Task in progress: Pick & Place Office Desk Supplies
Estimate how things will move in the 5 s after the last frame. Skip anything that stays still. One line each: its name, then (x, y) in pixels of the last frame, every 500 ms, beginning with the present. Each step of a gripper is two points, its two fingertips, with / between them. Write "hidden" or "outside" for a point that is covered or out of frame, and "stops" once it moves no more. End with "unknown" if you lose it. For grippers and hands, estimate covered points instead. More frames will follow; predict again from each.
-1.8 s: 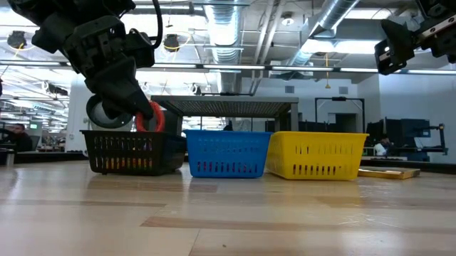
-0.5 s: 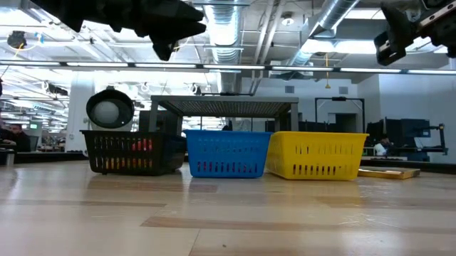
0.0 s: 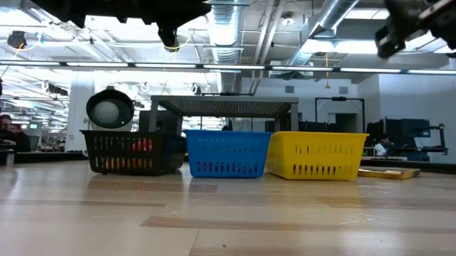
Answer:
robot's right gripper: outside outside/(373, 28) outside/(440, 86) outside outside outside outside outside outside outside outside

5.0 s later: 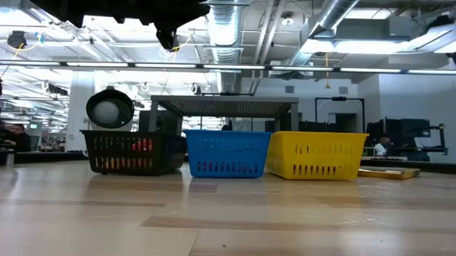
blue cable: hidden hidden hidden hidden hidden hidden (303, 52) (248, 71) (239, 89) (239, 117) (237, 116)
robot's left gripper: (208, 8)/outside (208, 9)/outside (208, 12)/(206, 2) (208, 12)/(206, 2) (206, 7)/outside (197, 1)/outside outside outside outside outside outside
robot's right gripper: outside outside outside outside outside outside (304, 38)/(304, 38) (246, 60)/(246, 60) (239, 82)/(239, 82) (242, 102)/(242, 102) (238, 103)/(238, 103)

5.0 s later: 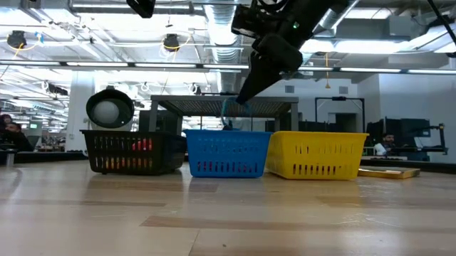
blue cable: (237, 116) (229, 145) (229, 148) (229, 152) stops
robot's right gripper: (238, 103)/(238, 103) (232, 130)/(232, 130) (232, 130)/(231, 128) (236, 108)/(232, 104) (315, 50)/(303, 58) outside/(414, 28) outside outside outside outside outside

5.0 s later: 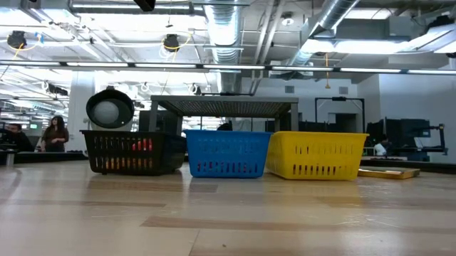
red cable: hidden hidden hidden hidden hidden hidden hidden (438, 121) (394, 100) (321, 70) (247, 42)
robot's left gripper: outside outside outside outside outside outside outside outside (185, 4)/outside (202, 7)/outside outside
robot's right gripper: outside outside outside outside outside outside outside outside (384, 47)/(384, 47) outside outside

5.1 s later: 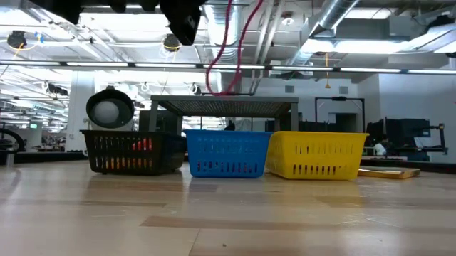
red cable: (232, 37) (254, 26) (215, 33) (215, 31) (215, 36) (202, 21) (165, 8) (162, 21) (190, 34) (218, 52) (241, 91)
robot's left gripper: outside outside outside outside outside outside outside outside outside outside (241, 41)/(241, 41)
robot's right gripper: outside outside outside outside outside outside outside outside outside outside outside/(378, 6)

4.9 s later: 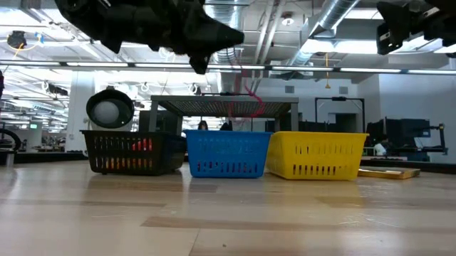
red cable: (244, 87) (232, 106) (232, 122) (229, 131) (226, 139) (225, 145) (226, 149) stops
robot's left gripper: (241, 35)/(241, 35) (236, 65)/(236, 65) (237, 83)/(237, 83) (230, 102)/(230, 102) (225, 112)/(225, 112) (220, 119)/(222, 117) (218, 124)/(219, 118) (233, 102)/(234, 95) (258, 57)/(260, 50) (259, 54)/(261, 46) (266, 29)/(268, 17)
robot's right gripper: outside/(378, 6) outside/(378, 7) outside/(381, 5) outside/(381, 4) outside/(381, 4) outside/(381, 5) outside/(381, 8) outside/(381, 10) outside/(380, 2) outside/(380, 3) outside

